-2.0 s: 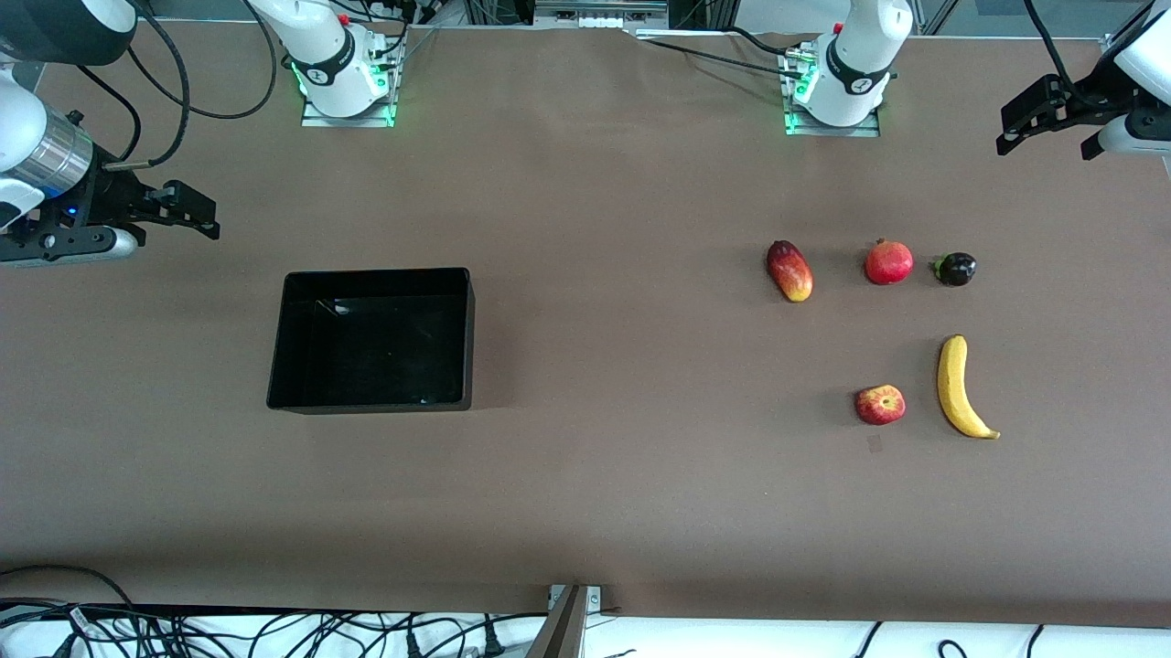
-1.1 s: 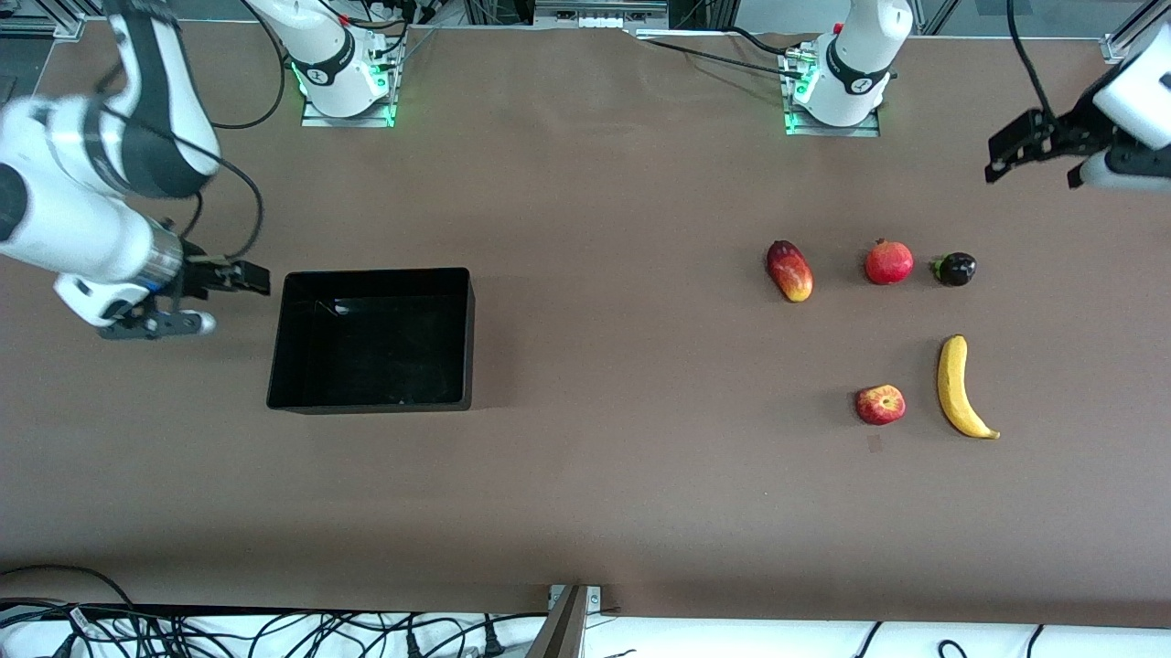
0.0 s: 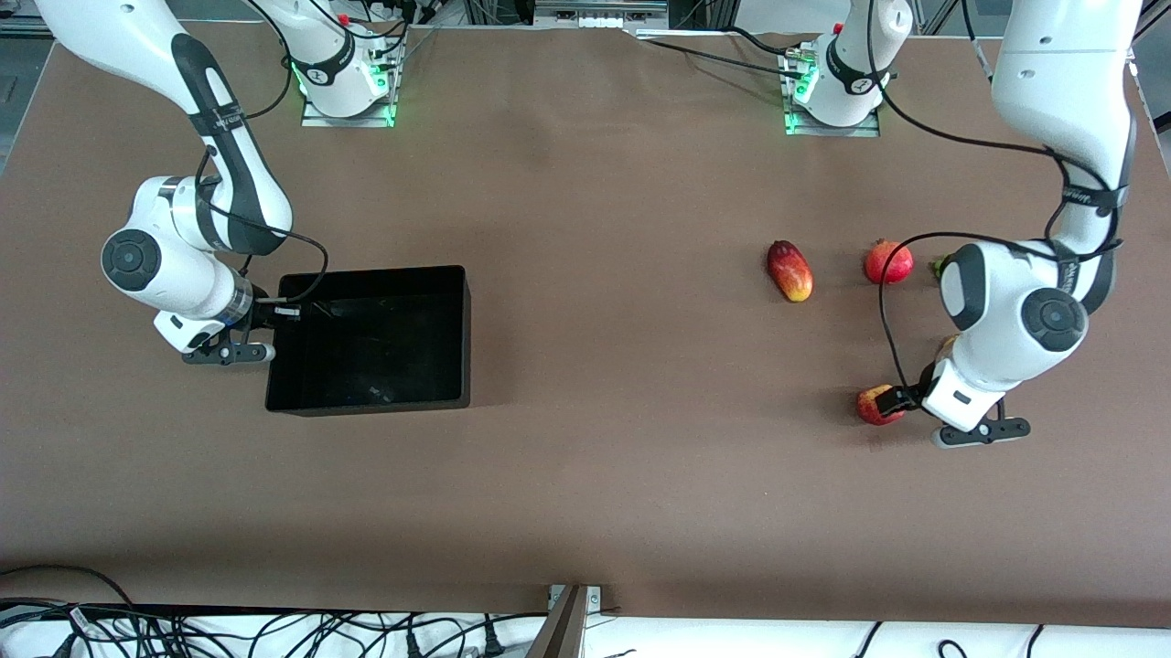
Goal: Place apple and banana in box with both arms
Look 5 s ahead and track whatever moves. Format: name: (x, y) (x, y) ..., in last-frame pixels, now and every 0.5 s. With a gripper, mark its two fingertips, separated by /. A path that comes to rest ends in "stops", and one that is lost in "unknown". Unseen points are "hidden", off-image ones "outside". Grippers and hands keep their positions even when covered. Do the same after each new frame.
black box: (368, 340) (462, 339) (611, 322) (666, 334) (670, 334) (661, 334) stops
red-yellow apple: (880, 404) (880, 404) (878, 404) (876, 398) (837, 329) (744, 295) hidden hidden (633, 294) stops
robot's left gripper: (884, 413)/(935, 406) (861, 418)/(909, 408) (856, 417)/(895, 409) (860, 413)/(891, 406) (818, 335)/(855, 325) (727, 306)/(762, 296) (640, 298)/(673, 291) (611, 306)/(642, 300) (605, 300)/(649, 289) (701, 301)/(753, 288) (885, 357)/(940, 358)
robot's right gripper: (284, 326)/(291, 326) (363, 329)/(366, 329) (519, 306)/(522, 306) (573, 314)/(576, 314) (564, 325)/(584, 325) (387, 340)/(444, 347) (239, 288)/(300, 293) (145, 252)/(207, 252) (145, 250)/(210, 249) (124, 240)/(193, 239) (124, 241)/(194, 240)

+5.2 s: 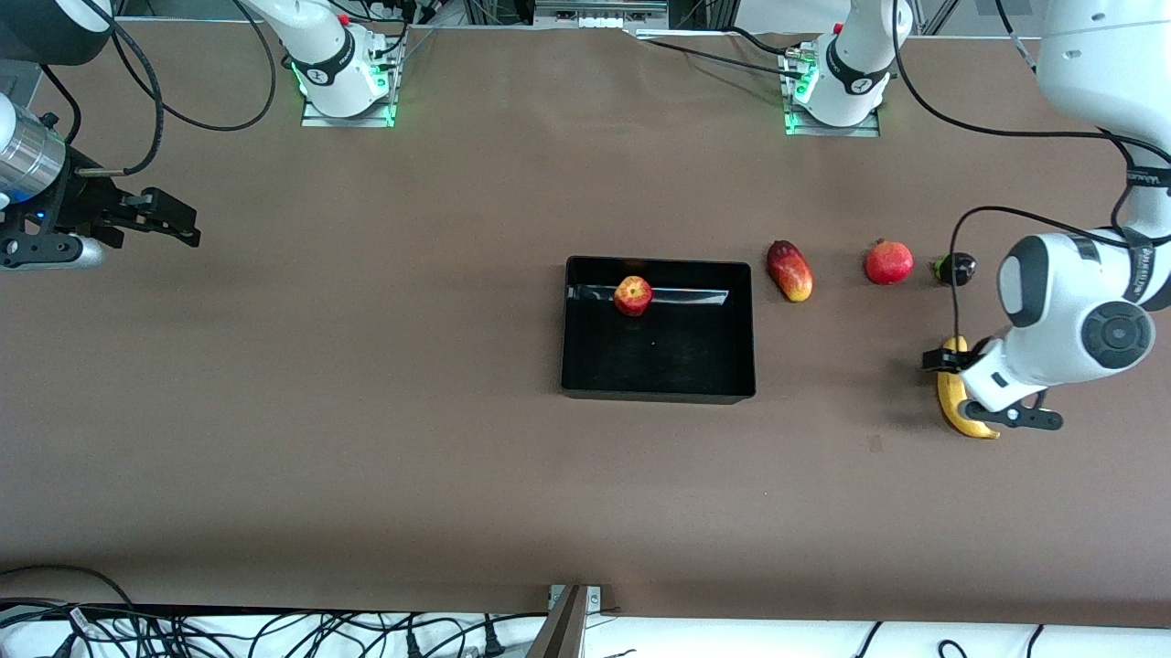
yellow banana: (962, 387) (962, 387) (962, 395) hidden hidden hidden (693, 329) stops
robot's left gripper: (925, 367)/(980, 373) (937, 396)/(988, 405) (938, 397)/(957, 400) (831, 352)/(851, 351) (724, 306)/(743, 304) (677, 310)/(695, 308) (676, 332)/(693, 329) (671, 339)/(692, 336) (673, 336)/(722, 326) (767, 289)/(825, 274) (967, 208)/(1038, 206)

